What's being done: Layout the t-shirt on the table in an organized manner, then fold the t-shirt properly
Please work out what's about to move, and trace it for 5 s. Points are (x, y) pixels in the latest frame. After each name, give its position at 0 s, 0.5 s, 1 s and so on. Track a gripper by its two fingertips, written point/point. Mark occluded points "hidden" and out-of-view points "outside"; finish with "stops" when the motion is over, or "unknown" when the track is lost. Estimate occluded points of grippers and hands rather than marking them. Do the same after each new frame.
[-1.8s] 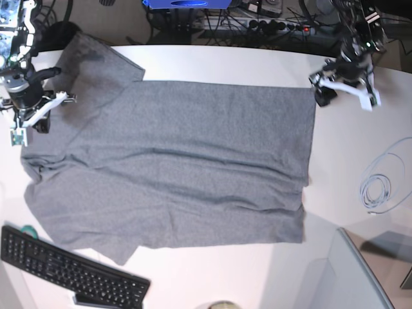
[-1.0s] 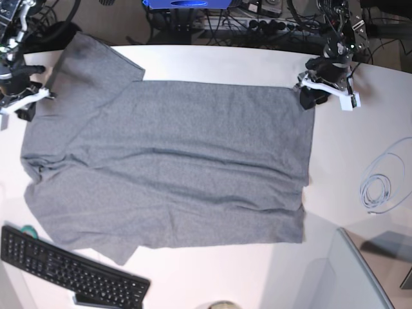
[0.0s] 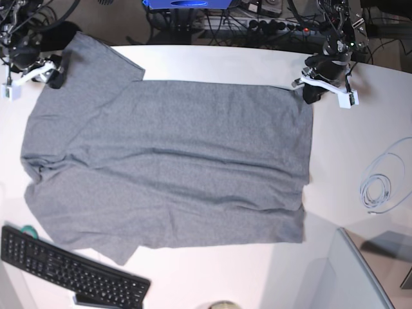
grey t-shirt: (164, 158) (164, 158) (164, 156) (164, 146) (166, 143) (168, 140) (168, 137) (168, 135) (166, 141) (164, 153) (164, 160)
robot's left gripper: (309, 97)/(308, 98) (309, 97)/(308, 98) (310, 89)/(309, 89) (316, 76)/(315, 76) (336, 71)/(335, 71) (332, 71)/(331, 71) (328, 55)/(328, 55) (327, 49)/(326, 49) (328, 69)/(327, 69) (327, 95)/(326, 95) (331, 113)/(330, 113)
robot's right gripper: (56, 88)/(42, 82) (58, 83)/(51, 81) (51, 82)/(50, 82) (38, 72)/(38, 72) (38, 57)/(38, 57) (43, 68)/(43, 68) (29, 70)/(28, 70) (29, 73)/(29, 73) (24, 92)/(23, 92) (31, 114)/(30, 114) (40, 132)/(39, 132)

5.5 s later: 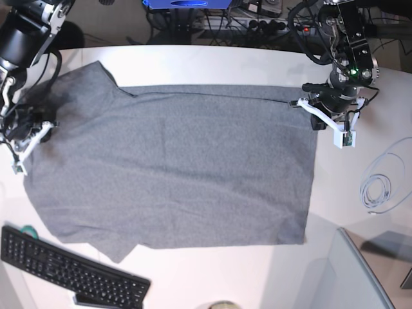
grey t-shirt: (164, 163) (164, 166) (164, 170) (165, 170) (168, 172) stops
robot's left gripper: (315, 127)/(314, 127) (318, 135)/(317, 135) (324, 135)/(323, 135) (333, 136)/(332, 136) (325, 143)/(324, 143) (323, 141)/(322, 141) (319, 142)/(318, 142) (364, 134)/(339, 141) (381, 88)/(360, 95) (381, 85)/(359, 92) (376, 84)/(354, 92)
robot's right gripper: (46, 142)/(46, 142) (41, 153)/(41, 153) (26, 155)/(26, 155) (38, 157)/(38, 157) (68, 157)/(68, 157) (65, 162)/(64, 162) (61, 171)/(49, 172) (71, 126)/(53, 126) (98, 108)/(83, 105) (88, 101)/(88, 101) (79, 128)/(79, 128)

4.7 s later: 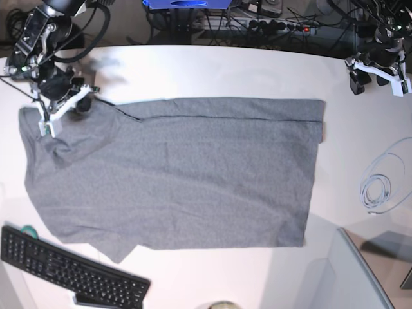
grey t-shirt: (170, 173) (171, 174) (171, 174) (171, 174) (171, 174) (171, 173) (177, 169) (179, 167) (180, 165) (182, 161) (184, 156)
robot's left gripper: (378, 84)/(356, 92) (376, 84)/(354, 92) (374, 82)/(352, 89) (335, 97)/(313, 104) (326, 108)/(308, 117) (315, 107)/(314, 107) (321, 99)/(320, 99) (323, 98)/(322, 99) (329, 98)/(328, 98) (332, 92)/(331, 93) (347, 122)/(346, 123)
robot's right gripper: (84, 111)/(83, 111) (75, 147)/(74, 147) (95, 192)/(86, 192) (81, 168)/(61, 170) (69, 146)/(49, 146) (23, 128)/(9, 118) (43, 118)/(34, 106) (38, 126)/(31, 114) (32, 123)/(32, 122) (44, 106)/(44, 106) (27, 127)/(27, 126)

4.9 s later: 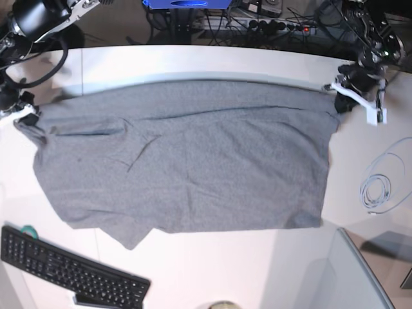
grey t-shirt: (183, 158) (184, 150) (184, 142) (185, 135) stops
robot's left gripper: (341, 110)/(340, 110) (333, 86)/(332, 86) (333, 77)/(332, 77) (333, 77)/(332, 78) (336, 78)/(333, 78) (381, 68)/(373, 71) (335, 107)/(335, 107) (319, 95)/(319, 95) (324, 98)/(324, 98) (359, 105)/(359, 105) (372, 91)/(372, 91)
robot's right gripper: (30, 124)/(29, 124) (40, 97)/(39, 97) (41, 90)/(40, 90) (44, 82)/(40, 79) (34, 77)/(25, 66) (12, 89)/(2, 78) (27, 131)/(24, 129) (40, 138)/(40, 138) (33, 131)/(33, 131) (17, 189)/(8, 178) (40, 183)/(28, 172)

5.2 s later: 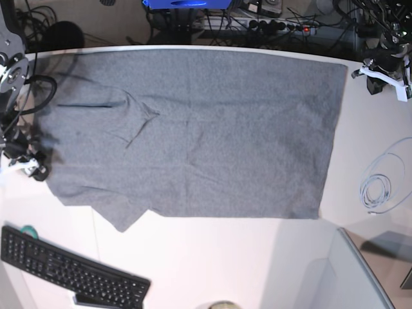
robot's left gripper: (372, 92)/(372, 92) (372, 92)/(372, 92) (371, 90)/(371, 90) (371, 91)/(371, 91) (362, 90)/(362, 90) stops
robot's right gripper: (40, 181)/(29, 172) (49, 179)/(40, 173) (43, 178)/(42, 178) (41, 173)/(40, 173) (47, 180)/(47, 180) (65, 144)/(65, 144) (76, 146)/(57, 147) (55, 165)/(39, 159) (75, 164)/(62, 156) (80, 164)/(70, 158) (73, 171)/(67, 167)

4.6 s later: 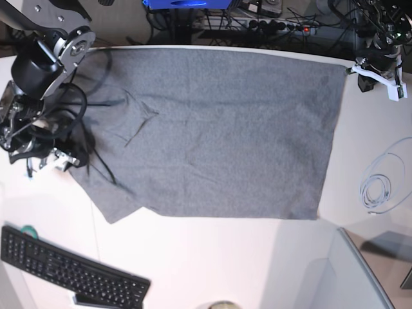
grey t-shirt: (192, 132) (192, 132) (192, 132) (192, 132) (192, 131) (193, 128) stops
robot's left gripper: (362, 89)/(362, 89) (363, 89)/(363, 89) (363, 141)/(363, 141) (338, 162)/(320, 166) (324, 161)/(323, 161) (331, 165)/(330, 165) (336, 132)/(335, 132) (383, 139)/(358, 145) (346, 173)/(326, 180) (337, 173)/(319, 183) (324, 188)/(323, 188)
robot's right gripper: (82, 166)/(71, 159) (70, 170)/(67, 168) (69, 167)/(68, 167) (66, 176)/(65, 176) (67, 174)/(66, 174) (67, 174)/(66, 174) (67, 174)/(66, 174) (67, 174)/(66, 174) (67, 174)/(66, 174) (66, 174)/(65, 174) (64, 183)/(63, 183)

